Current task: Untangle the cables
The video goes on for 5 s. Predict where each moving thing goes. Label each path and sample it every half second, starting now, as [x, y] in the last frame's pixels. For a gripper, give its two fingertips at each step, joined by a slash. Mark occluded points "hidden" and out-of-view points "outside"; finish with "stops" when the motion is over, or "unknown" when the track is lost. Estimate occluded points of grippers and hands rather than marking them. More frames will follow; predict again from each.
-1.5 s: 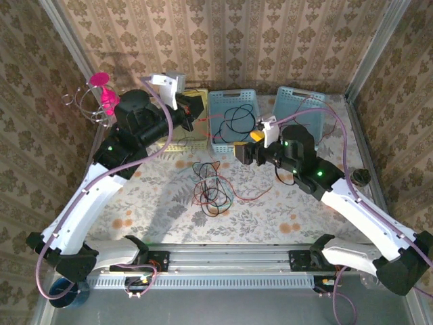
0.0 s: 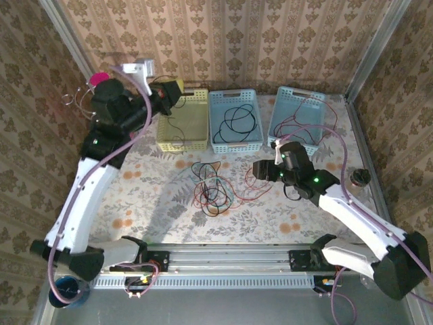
thin black cable: [173, 115] [191, 118] [210, 121] [214, 123] [213, 125] [213, 125] [213, 125] [215, 116] [225, 99] [231, 107] [235, 120]
robot's left gripper: [181, 82]/[181, 82] [224, 54]/[224, 54] [223, 115]/[234, 115] [216, 133]/[232, 142] [201, 111]/[218, 115] [163, 148]/[181, 146] [156, 168]/[173, 164] [156, 168]/[173, 165] [156, 168]/[173, 165] [156, 168]/[172, 165] [168, 184]/[182, 179]
robot's right gripper: [257, 165]/[272, 164] [260, 171]/[275, 171] [265, 173]/[280, 174] [263, 169]/[279, 169] [254, 160]/[269, 160] [225, 119]/[239, 123] [218, 118]/[226, 124] [220, 113]/[220, 113] [233, 71]/[233, 72] [236, 104]/[244, 111] [220, 155]/[230, 152]

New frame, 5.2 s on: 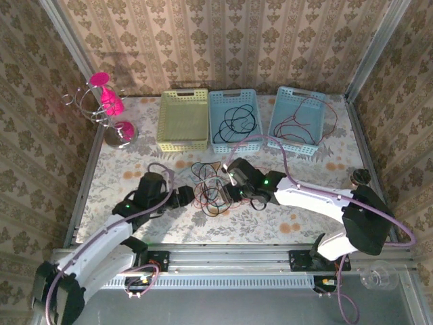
thin red cable: [257, 178] [257, 178] [255, 173] [253, 163] [249, 135] [233, 115] [225, 117] [227, 120] [245, 112] [251, 111] [243, 108]
red cable: [227, 192] [227, 192] [226, 192] [234, 198] [247, 202] [247, 180] [247, 180] [255, 186] stops
green cable: [210, 186] [210, 186] [211, 186] [218, 191] [232, 190] [232, 182] [234, 182] [239, 187] stops
long black cable: [211, 189] [211, 189] [211, 190] [217, 193] [229, 194] [230, 193] [228, 194] [229, 198] stops
robot's left gripper: [179, 196]/[193, 193] [186, 200]/[196, 198] [189, 199]/[189, 198] [187, 194]/[196, 192] [176, 193]/[193, 190] [180, 182]/[198, 180] [200, 182]/[218, 183] [219, 191]/[236, 194] [229, 181]/[236, 183] [221, 171]/[237, 181] [232, 171]/[249, 190]
robot's right gripper: [225, 191]/[234, 186] [241, 192]/[253, 187] [248, 188]/[249, 188] [261, 154]/[262, 153] [255, 117]/[256, 116] [246, 73]/[247, 73] [225, 85]/[226, 85] [226, 94]/[227, 93] [256, 79]/[256, 78] [259, 55]/[260, 55] [242, 58]/[243, 58]

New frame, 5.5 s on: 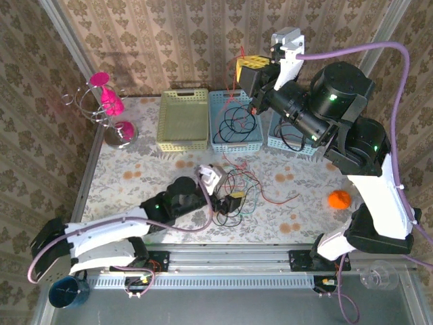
thin red cable: [235, 105] [232, 105] [231, 105] [234, 105] [256, 100] [277, 91] [277, 62] [304, 68] [294, 125] [288, 129] [288, 129]
robot's left gripper: [225, 173]/[242, 193] [177, 181]/[198, 192] [200, 170]/[220, 188] [237, 167]/[243, 173] [218, 184]/[218, 184] [197, 184]/[198, 185] [197, 167]/[216, 178] [182, 175]/[201, 186] [183, 178]/[202, 188] [184, 180]/[202, 190] [189, 182]/[207, 191]
robot's right gripper: [241, 60]/[242, 60] [243, 59]/[244, 58] [238, 63]/[239, 63] [245, 63]/[246, 63] [290, 41]/[291, 40] [320, 34]/[321, 35] [303, 15]/[304, 15] [350, 8]/[350, 8] [313, 53]/[314, 54] [310, 95]/[317, 98] [288, 135]/[302, 138]

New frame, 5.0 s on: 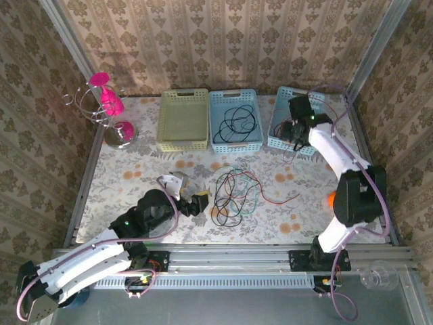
green cable: [242, 188] [242, 188] [242, 188] [242, 188] [242, 188] [242, 188] [242, 187] [242, 183] [240, 160] [238, 124] [236, 97]
long black cable: [229, 198] [229, 198] [229, 198] [229, 198] [229, 198] [229, 198] [230, 198] [230, 197] [232, 194] [236, 190] [239, 187]
robot's left gripper: [189, 182]/[207, 192] [189, 182]/[206, 191] [188, 184]/[206, 193] [190, 184]/[207, 193] [198, 193]/[216, 199] [201, 196]/[220, 200] [204, 196]/[216, 198] [203, 194]/[215, 196] [197, 193]/[210, 195] [193, 190]/[207, 192] [196, 154]/[218, 166]
robot's right gripper: [288, 134]/[302, 137] [285, 155]/[288, 156] [294, 110]/[295, 110] [291, 128]/[304, 130] [268, 181]/[280, 181] [260, 185]/[271, 186] [255, 192]/[259, 192] [254, 182]/[254, 181] [257, 153]/[257, 152] [256, 108]/[257, 108] [253, 87]/[254, 86]

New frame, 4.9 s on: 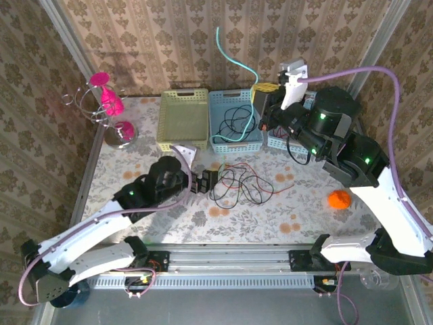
green cable: [237, 95] [235, 104] [232, 114] [227, 122] [207, 125] [187, 127] [183, 126] [188, 123] stops
robot's left gripper: [193, 162]/[215, 171] [210, 144]/[231, 168] [224, 143]/[236, 162] [219, 138]/[221, 139] [173, 99]/[174, 100] [185, 99]/[186, 99] [184, 104]/[192, 105] [168, 106]/[184, 106] [170, 169]/[192, 170] [160, 179]/[179, 176] [173, 196]/[189, 190]
robot's right gripper: [256, 86]/[257, 85] [250, 89]/[250, 88] [249, 93]/[250, 93] [246, 109]/[255, 105] [274, 151]/[292, 148] [271, 174]/[288, 172] [272, 177]/[288, 175] [265, 178]/[282, 176] [250, 182]/[274, 179] [247, 182]/[270, 178] [245, 184]/[261, 182]

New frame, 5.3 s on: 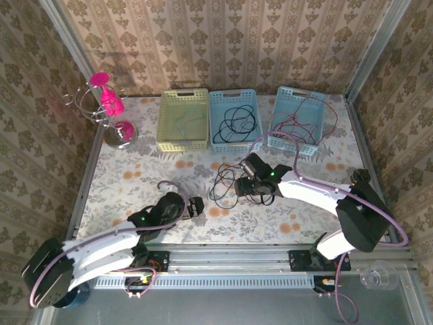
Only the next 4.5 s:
red cable: [252, 179] [252, 179] [250, 180] [248, 182] [245, 184] [242, 187] [243, 190] [244, 190] [243, 184] [233, 170]
long black cable: [239, 187] [239, 187] [239, 186] [239, 190] [241, 197] [243, 204] [247, 213] stops
robot's left gripper: [179, 204]/[199, 201] [185, 202]/[207, 199] [186, 198]/[207, 194] [183, 196]/[204, 193] [191, 191]/[212, 191] [191, 184]/[210, 184] [204, 182]/[221, 183] [221, 179]/[233, 181] [229, 178]/[229, 179] [220, 161]/[220, 161]
robot's right gripper: [241, 187]/[257, 184] [236, 185]/[248, 183] [240, 184]/[241, 184] [241, 181]/[242, 181] [242, 171]/[242, 170] [244, 196]/[245, 196] [248, 210]/[249, 210] [247, 211]/[248, 211] [249, 213]/[249, 213] [245, 214]/[257, 209]

